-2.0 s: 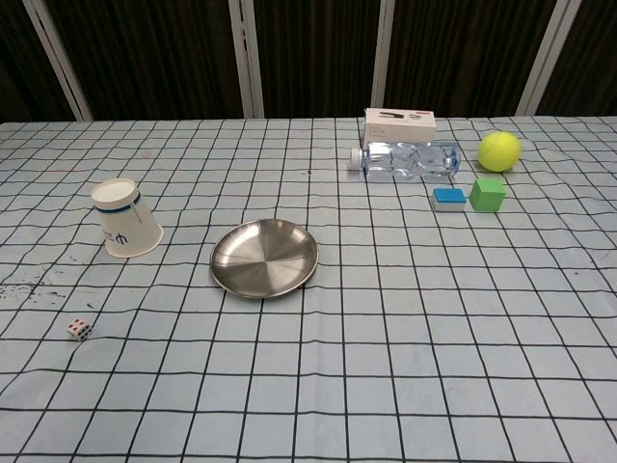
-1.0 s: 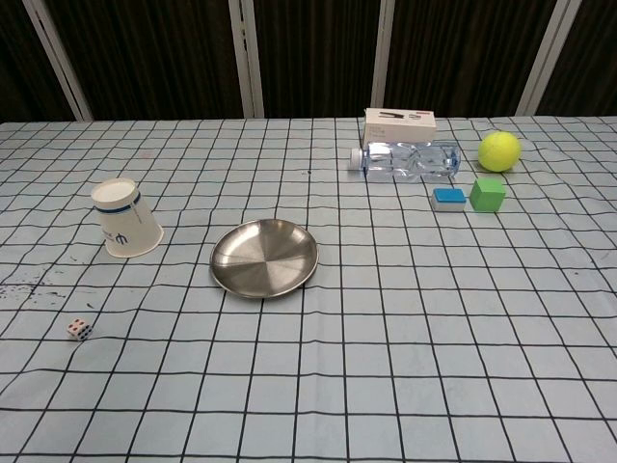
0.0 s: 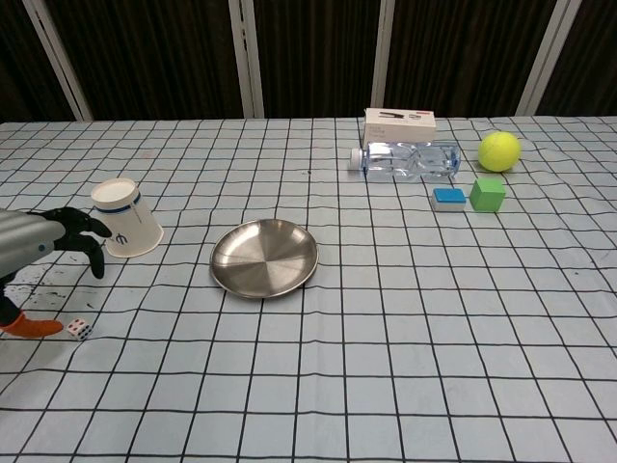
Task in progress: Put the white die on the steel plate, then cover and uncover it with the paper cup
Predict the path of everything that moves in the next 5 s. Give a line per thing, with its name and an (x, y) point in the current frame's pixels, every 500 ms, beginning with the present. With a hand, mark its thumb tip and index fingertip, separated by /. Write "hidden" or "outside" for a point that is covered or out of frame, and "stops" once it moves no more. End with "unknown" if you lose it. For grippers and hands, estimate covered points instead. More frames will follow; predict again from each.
white die: (80, 330) (80, 330) (80, 330) (78, 331) (78, 329) (110, 303) (201, 246) (255, 229) (274, 237) (291, 243) (291, 243)
five-fingered robot hand: (61, 327)/(99, 276) (76, 343)/(104, 307) (71, 343)/(94, 313) (71, 341)/(87, 319) (74, 337)/(86, 318) (106, 313)/(116, 292) (198, 255)/(207, 235) (252, 236)/(260, 218) (267, 252)/(286, 213) (246, 254)/(289, 172) (141, 191)/(180, 111)

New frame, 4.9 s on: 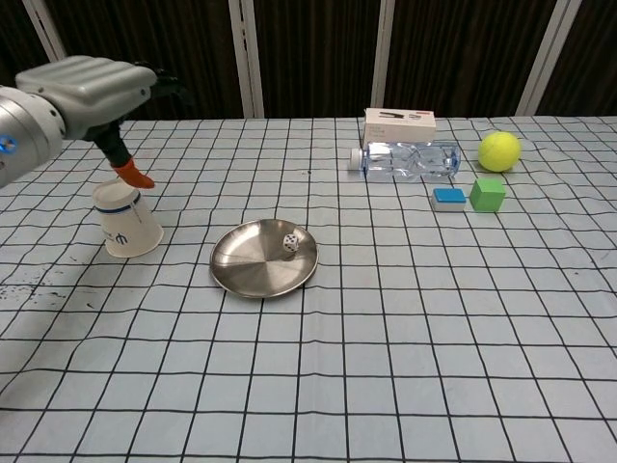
white paper cup: (127, 219) (127, 219) (127, 219) (127, 219) (125, 220) (119, 224) (111, 228) stops
five-fingered robot hand: (152, 185)/(191, 104) (94, 214)/(136, 140) (89, 218)/(125, 163) (101, 221)/(135, 173) (109, 226)/(138, 186) (110, 229)/(134, 197) (96, 228)/(124, 193) (80, 228)/(118, 178) (88, 231)/(123, 184) (84, 234)/(115, 197) (88, 229)/(114, 195)

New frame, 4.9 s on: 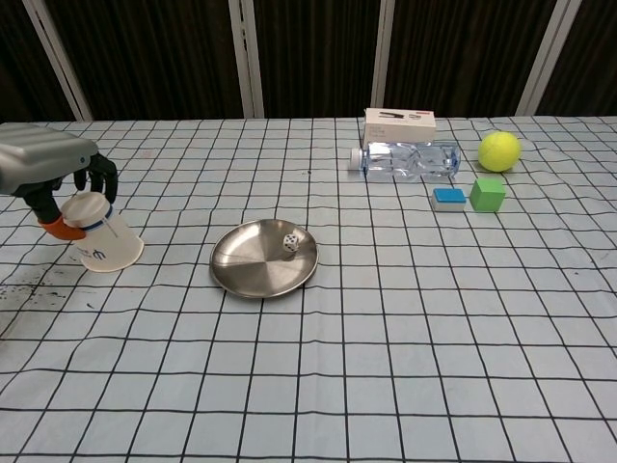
white paper cup: (102, 233) (125, 205) (215, 221) (282, 233) (283, 233) (279, 236) (278, 239) (268, 246) (261, 251) (252, 236) (254, 220)
five-fingered robot hand: (84, 234)/(110, 202) (106, 205)/(130, 170) (200, 221)/(222, 185) (270, 232)/(290, 196) (273, 234)/(291, 198) (269, 237)/(287, 200) (270, 240)/(288, 203) (261, 246)/(281, 209) (256, 252)/(276, 215) (249, 240)/(269, 203) (251, 229)/(272, 192)

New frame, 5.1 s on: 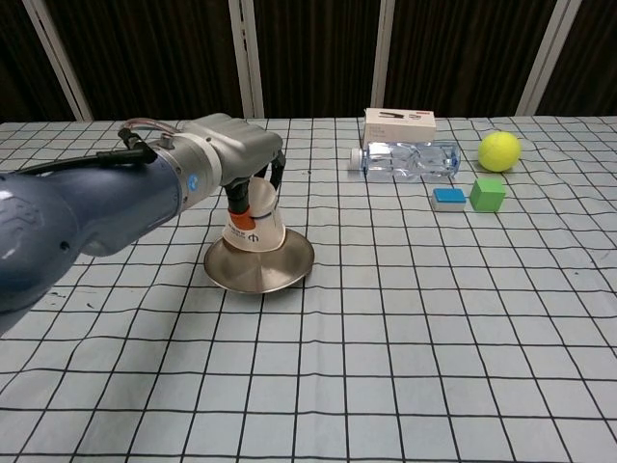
white paper cup: (255, 217) (294, 224) (269, 241) (283, 257) (283, 267) (264, 261) (266, 238) (285, 240) (240, 262) (246, 221) (190, 191)
round steel plate: (259, 259) (278, 265) (277, 265) (287, 277) (289, 284) (271, 279) (260, 272) (263, 271) (242, 273) (232, 277) (230, 279)
five-fingered robot hand: (253, 227)/(274, 190) (286, 233)/(311, 198) (259, 251)/(285, 215) (277, 267)/(304, 231) (278, 280)/(307, 244) (254, 278)/(284, 240) (254, 256)/(284, 221) (272, 259)/(304, 225) (227, 283)/(258, 246) (233, 246)/(264, 207) (180, 217)/(206, 178)

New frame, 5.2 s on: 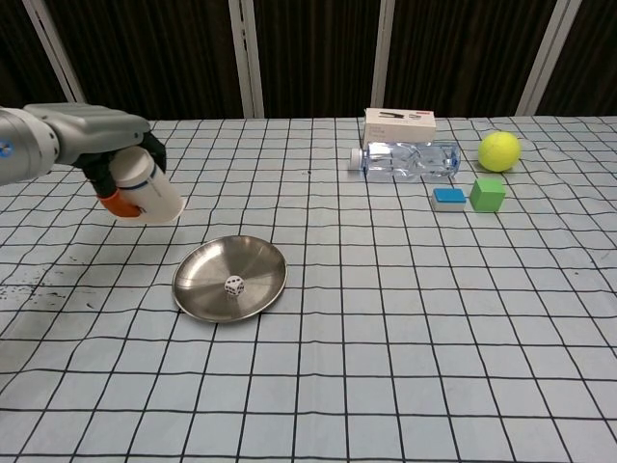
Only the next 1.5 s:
white paper cup: (147, 187) (78, 207) (87, 218) (87, 218)
five-fingered robot hand: (139, 212)/(161, 174) (69, 231)/(94, 193) (82, 242)/(128, 167) outside

